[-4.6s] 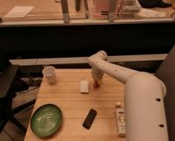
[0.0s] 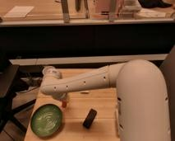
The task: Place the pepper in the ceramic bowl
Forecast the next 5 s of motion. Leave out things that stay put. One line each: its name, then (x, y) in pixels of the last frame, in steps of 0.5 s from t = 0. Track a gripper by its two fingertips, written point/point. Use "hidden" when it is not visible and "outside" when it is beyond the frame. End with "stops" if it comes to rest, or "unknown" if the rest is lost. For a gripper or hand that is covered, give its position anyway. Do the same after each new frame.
small red pepper: (64, 104) (61, 105) (60, 106) (59, 107) (59, 108) (56, 111) (51, 115) (46, 121) (44, 127) (45, 126) (46, 126)
robot's right gripper: (63, 103)/(62, 103) (60, 104)/(58, 104) (58, 105)/(57, 105) (59, 106)/(56, 106) (60, 107)/(54, 106) (58, 108)/(53, 107) (48, 113)/(47, 113) (44, 121)/(42, 121) (43, 129)/(39, 129) (50, 126)/(34, 126) (53, 125)/(31, 126)

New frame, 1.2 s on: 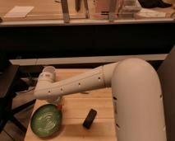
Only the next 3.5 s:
small red pepper: (59, 107) (59, 108) (59, 108) (54, 112) (49, 117) (45, 125) stops
robot's right gripper: (58, 106)/(57, 106) (58, 106)/(55, 106) (61, 107)/(52, 106) (51, 110)/(50, 110) (46, 116)/(45, 116) (42, 126)/(41, 126) (46, 127)/(37, 127) (53, 127)/(31, 127)

